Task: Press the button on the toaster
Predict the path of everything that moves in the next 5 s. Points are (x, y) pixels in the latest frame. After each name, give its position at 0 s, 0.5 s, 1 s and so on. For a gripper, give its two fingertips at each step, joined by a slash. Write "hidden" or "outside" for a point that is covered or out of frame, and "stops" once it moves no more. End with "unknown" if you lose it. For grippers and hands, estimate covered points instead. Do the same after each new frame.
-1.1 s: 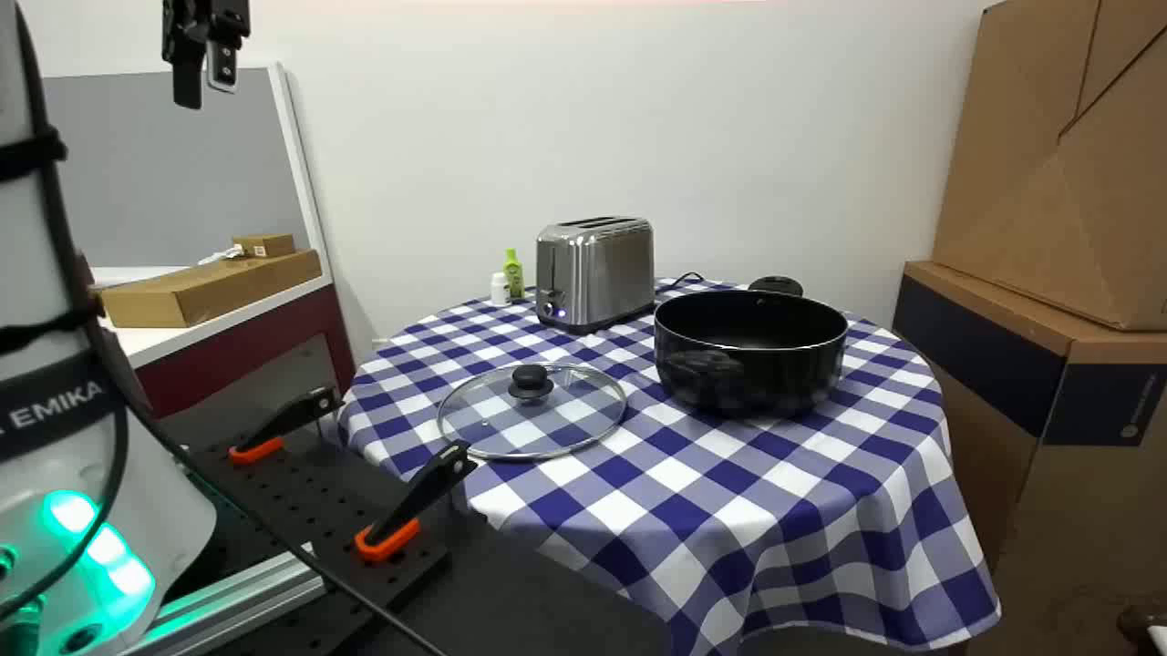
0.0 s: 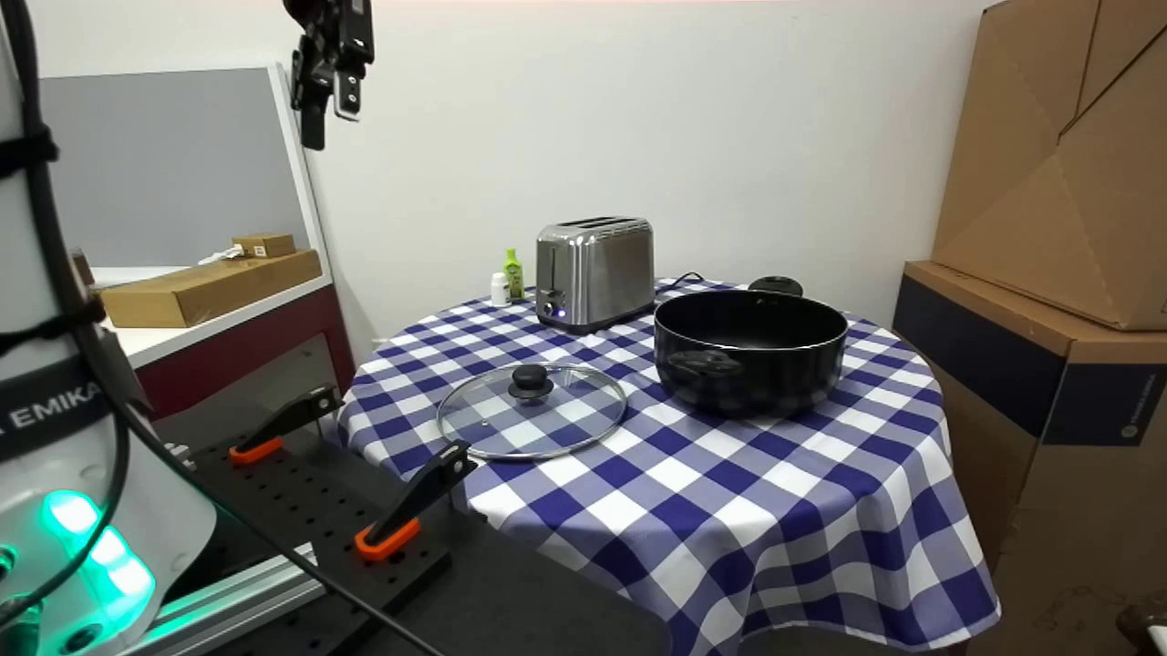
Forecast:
gripper: (354, 120)/(320, 149) (476, 182)/(433, 206) (542, 233)/(500, 244) (577, 258)/(535, 262) (586, 282)/(545, 282) (582, 296)/(542, 296) (591, 304)/(551, 308) (594, 310)/(555, 317) (595, 311)/(558, 320) (597, 305)/(561, 316) (575, 311)/(536, 314)

